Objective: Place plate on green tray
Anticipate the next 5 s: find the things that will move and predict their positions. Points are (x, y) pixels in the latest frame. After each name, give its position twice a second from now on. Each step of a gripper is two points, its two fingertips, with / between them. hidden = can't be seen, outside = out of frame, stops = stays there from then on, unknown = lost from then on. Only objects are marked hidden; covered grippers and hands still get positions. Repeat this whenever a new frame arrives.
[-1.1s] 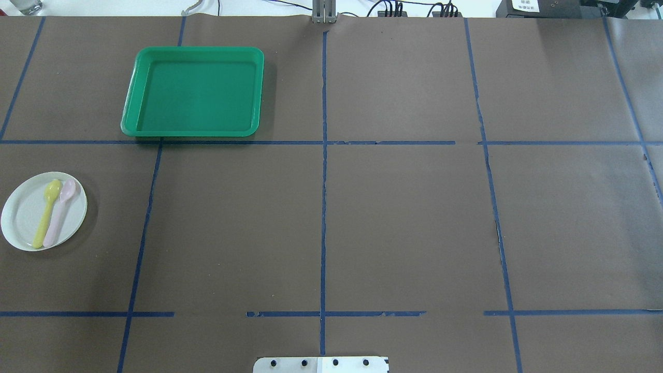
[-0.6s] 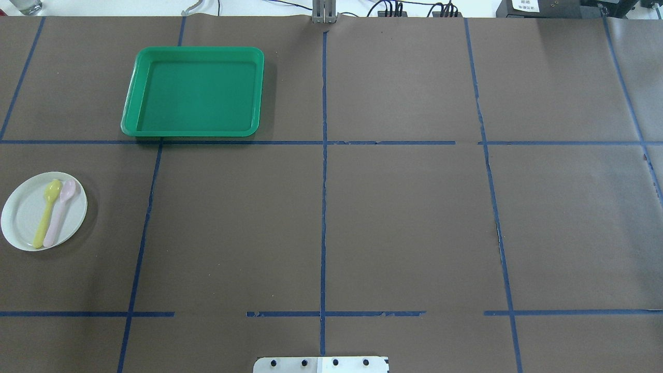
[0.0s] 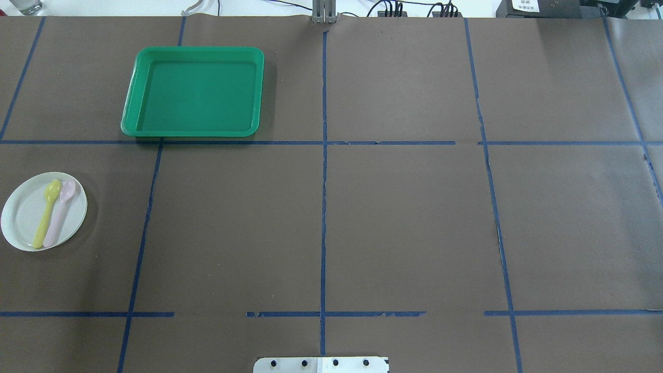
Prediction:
white plate: (43, 211) (43, 211) (43, 211) (47, 211) (51, 211) (70, 192) (109, 145) (148, 99) (172, 81) (185, 85) (186, 86)
yellow plastic spoon: (47, 212) (47, 212) (47, 212) (50, 212) (53, 212) (72, 193) (111, 147) (150, 101) (174, 83) (187, 87) (189, 88)
pink plastic spoon: (60, 212) (60, 212) (60, 212) (64, 213) (67, 213) (86, 193) (124, 145) (162, 97) (185, 79) (198, 82) (200, 83)
black robot gripper: outside outside (17, 200)/(0, 221) (17, 206)/(6, 220) (18, 212)/(12, 219) (36, 198)/(33, 201) (76, 155)/(72, 159) (116, 113)/(112, 117) (142, 94)/(136, 100) (159, 91)/(148, 100) (144, 90)/(117, 109)

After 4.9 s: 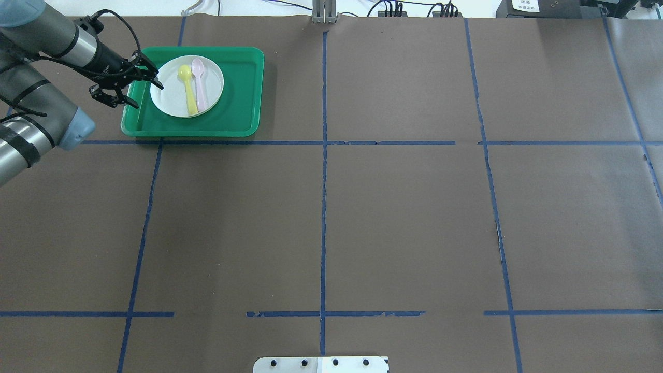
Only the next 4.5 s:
black robot gripper: (163, 87)/(138, 106) (97, 100)/(66, 118) (25, 115)/(0, 133) outside outside outside outside outside outside outside

